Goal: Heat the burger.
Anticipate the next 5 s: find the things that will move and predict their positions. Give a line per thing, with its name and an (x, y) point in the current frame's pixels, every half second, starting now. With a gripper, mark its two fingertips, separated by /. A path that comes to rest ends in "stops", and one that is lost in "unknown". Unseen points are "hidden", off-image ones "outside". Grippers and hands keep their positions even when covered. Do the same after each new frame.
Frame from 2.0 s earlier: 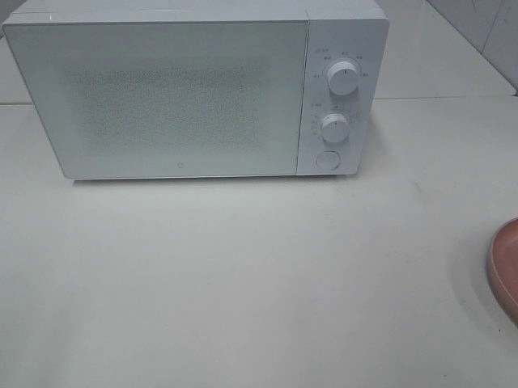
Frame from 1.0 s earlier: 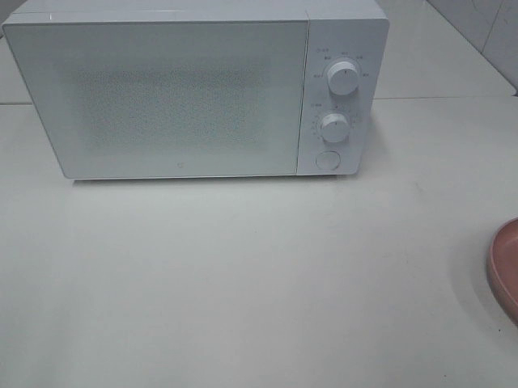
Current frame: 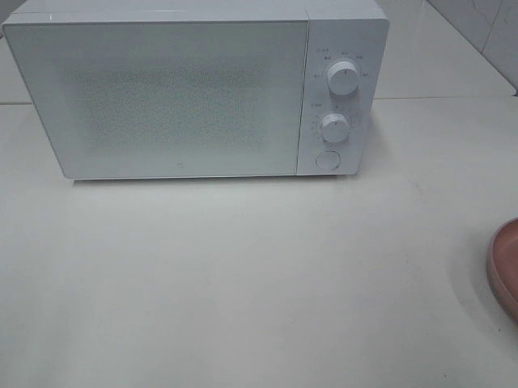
black robot gripper: outside (512, 117)/(508, 131) (460, 115)/(455, 128) (435, 134)/(431, 146) (398, 149)/(394, 158) (378, 156)/(373, 163) (374, 160)/(369, 167) (371, 166)/(367, 173) (366, 180)/(364, 187) (357, 181)/(356, 189) (345, 174)/(344, 181)

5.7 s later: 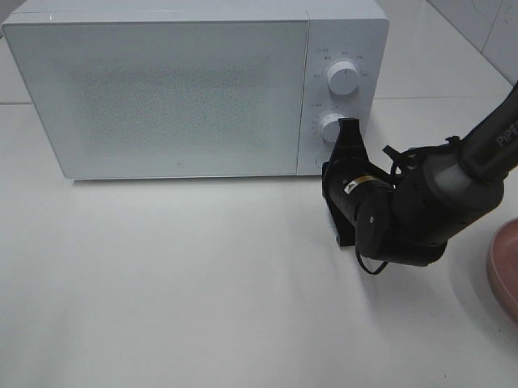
white microwave door: (167, 100) (167, 100) (167, 100) (167, 100) (141, 131) (116, 162) (81, 184) (74, 187) stops
black robot gripper: (329, 164)/(329, 171) (325, 158)/(325, 165) (326, 158)/(325, 164) (326, 156)/(325, 162) (326, 155)/(325, 162) (326, 154)/(325, 161) (327, 154)/(326, 160) (329, 159)/(327, 165) (330, 165)/(327, 171) (345, 183)/(337, 188) (393, 210)/(364, 209)

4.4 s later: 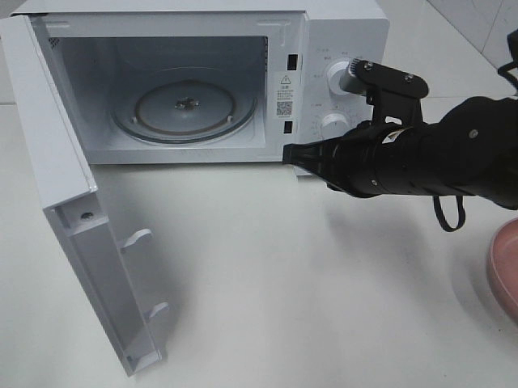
black robot gripper: (336, 178)/(331, 183) (383, 205)/(359, 204) (437, 218)/(408, 223) (493, 227)/(462, 242) (514, 238)/(481, 261) (513, 252)/(475, 280) (512, 265)/(469, 299) (510, 275)/(473, 306) (505, 285)/(489, 303) (504, 286)/(497, 297) (505, 280)/(499, 289)

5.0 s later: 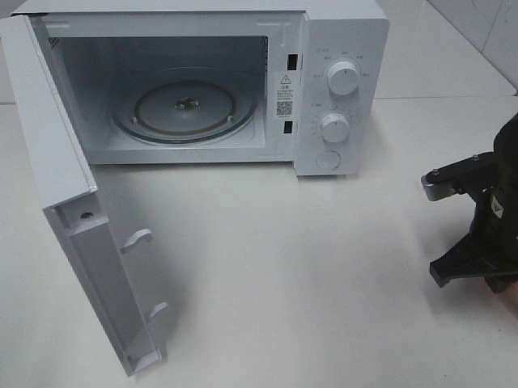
pink plate: (507, 259) (508, 238) (508, 226) (507, 228) (492, 228) (455, 218) (410, 215) (351, 227) (305, 234) (295, 233) (307, 227)
burger: hidden hidden hidden hidden hidden (464, 187) (405, 179) (340, 183) (290, 190) (277, 192) (289, 189)
black robot gripper: (505, 280)/(499, 289) (513, 267)/(509, 276) (515, 257)/(511, 267) (516, 257)/(514, 269) (515, 248)/(513, 261) (496, 235)/(495, 248) (455, 225)/(453, 238) (404, 234)/(402, 247) (366, 243)/(364, 256) (358, 241)/(357, 254) (370, 231)/(368, 243)

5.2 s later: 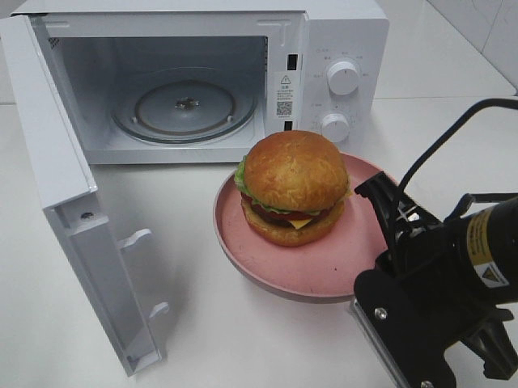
pink plate: (312, 225) (275, 200) (241, 178) (221, 171) (207, 155) (194, 138) (183, 120) (186, 104) (190, 94) (187, 97) (185, 104)
burger: (294, 188) (259, 163) (226, 143) (206, 138) (194, 122) (181, 107) (171, 89) (175, 73) (182, 65) (180, 70) (178, 77)
black robot gripper: (375, 226)/(373, 239) (329, 197)/(328, 209) (287, 173)/(286, 184) (260, 167)/(258, 178) (240, 152)/(239, 162) (221, 137)/(220, 147) (202, 122)/(201, 131) (199, 107)/(198, 116) (202, 99)/(202, 107) (199, 102)/(199, 112) (197, 102)/(197, 126)

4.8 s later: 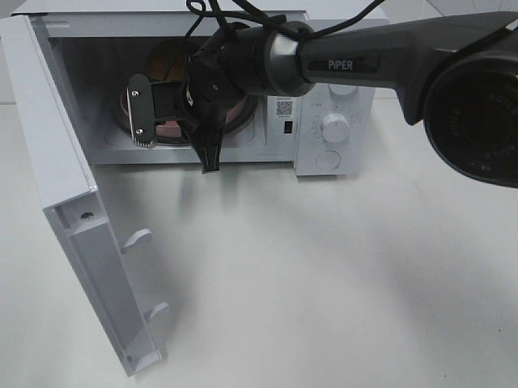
black robot gripper: (197, 107)/(197, 118) (198, 94)/(198, 137) (196, 69)/(197, 155) (220, 47)/(215, 160) (260, 34)/(236, 156) (317, 51)/(270, 165) (394, 90)/(343, 199) (461, 117)/(406, 225) outside outside outside

